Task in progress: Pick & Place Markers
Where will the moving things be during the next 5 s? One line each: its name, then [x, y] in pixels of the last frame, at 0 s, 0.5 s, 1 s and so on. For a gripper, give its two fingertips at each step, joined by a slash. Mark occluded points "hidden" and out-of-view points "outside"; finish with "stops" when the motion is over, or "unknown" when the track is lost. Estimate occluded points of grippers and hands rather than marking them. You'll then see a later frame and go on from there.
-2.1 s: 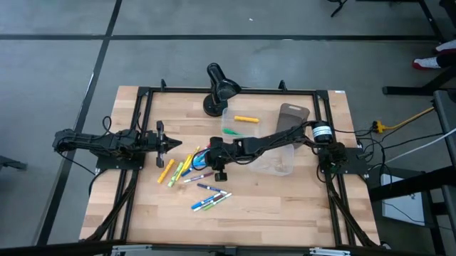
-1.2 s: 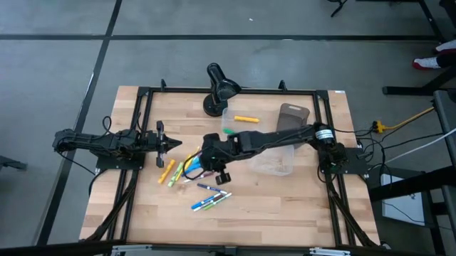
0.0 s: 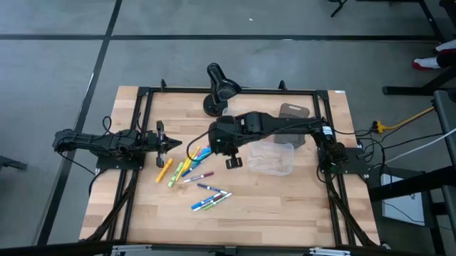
robot's right gripper: [221, 146]/[221, 142] [237, 131]/[237, 127] [240, 123]/[240, 119] [251, 123]/[252, 120] [258, 127]/[259, 124] [254, 128]/[255, 125] [249, 124]/[250, 121] [247, 124]/[249, 120] [246, 124]/[248, 120] [229, 129]/[231, 125] [218, 149]/[219, 144]

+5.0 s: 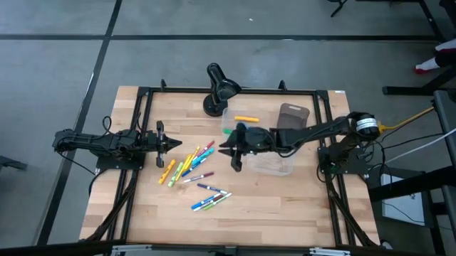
robot's right gripper: [218, 149]/[219, 144] [207, 163]/[208, 159] [204, 170]/[203, 165] [203, 179]/[203, 172] [205, 189]/[205, 179] [206, 192]/[206, 184] [210, 186]/[211, 179] [211, 183]/[212, 175] [212, 180]/[212, 178] [207, 178]/[207, 177] [198, 177]/[198, 176]

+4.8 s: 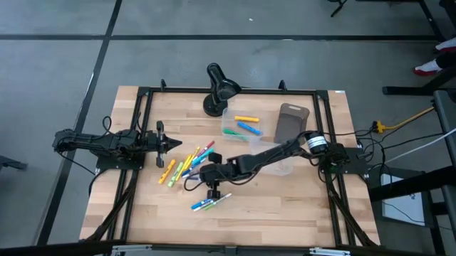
robot's right gripper: [201, 177]/[201, 175] [196, 178]/[196, 176] [202, 174]/[202, 172] [211, 162]/[211, 161] [234, 151]/[235, 149] [240, 147]/[240, 146] [259, 144]/[260, 143] [272, 151]/[272, 150] [270, 158]/[270, 157] [266, 160]/[268, 157] [265, 161]/[267, 156]

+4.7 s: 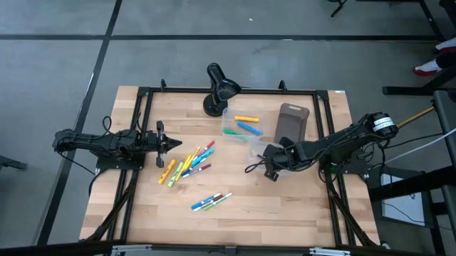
thin green marker: [217, 201] [217, 201] [217, 201] [217, 201] [217, 201] [217, 201] [217, 201] [216, 199] [212, 195] [206, 193] [204, 185]
thin blue marker: [205, 201] [205, 201] [205, 201] [205, 201] [205, 201] [205, 201] [205, 200] [202, 195] [198, 185] [197, 176] [196, 173]
thin brown marker: [209, 203] [209, 203] [209, 203] [209, 203] [209, 203] [209, 203] [209, 202] [206, 198] [203, 189] [206, 182] [207, 179]
robot's right gripper: [266, 161]/[268, 156] [261, 160]/[263, 156] [241, 159]/[243, 153] [218, 174]/[219, 169] [217, 203]/[215, 197] [217, 206]/[215, 201] [219, 202]/[217, 197] [219, 196]/[218, 191] [218, 191]/[218, 190] [210, 191]/[210, 190] [209, 185]/[209, 184]

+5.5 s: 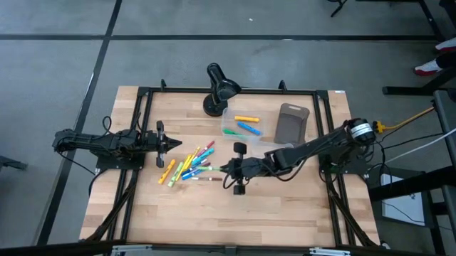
thin green marker: [211, 169] [231, 160] [252, 151] [266, 148] [272, 152] [274, 156] [271, 161] [269, 161] [269, 161] [266, 159] [265, 156]
robot's right gripper: [220, 167]/[220, 165] [236, 159]/[237, 157] [257, 152]/[258, 150] [273, 151]/[274, 149] [279, 155]/[279, 154] [279, 159]/[280, 158] [276, 164]/[276, 162] [273, 164]/[274, 162] [273, 164]/[274, 162] [272, 163]/[274, 160] [268, 164]/[270, 159]

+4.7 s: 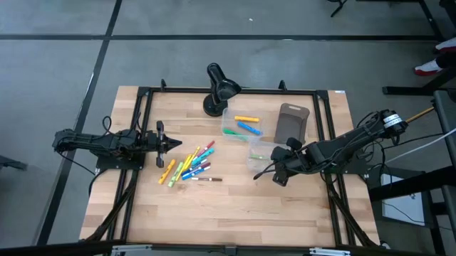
robot's right gripper: [272, 163]/[274, 159] [256, 167]/[258, 161] [242, 166]/[242, 159] [239, 162]/[240, 155] [226, 173]/[227, 166] [214, 177]/[215, 171] [207, 177]/[208, 171] [208, 179]/[208, 175] [211, 176]/[212, 174] [208, 173]/[209, 172] [215, 174]/[215, 174]

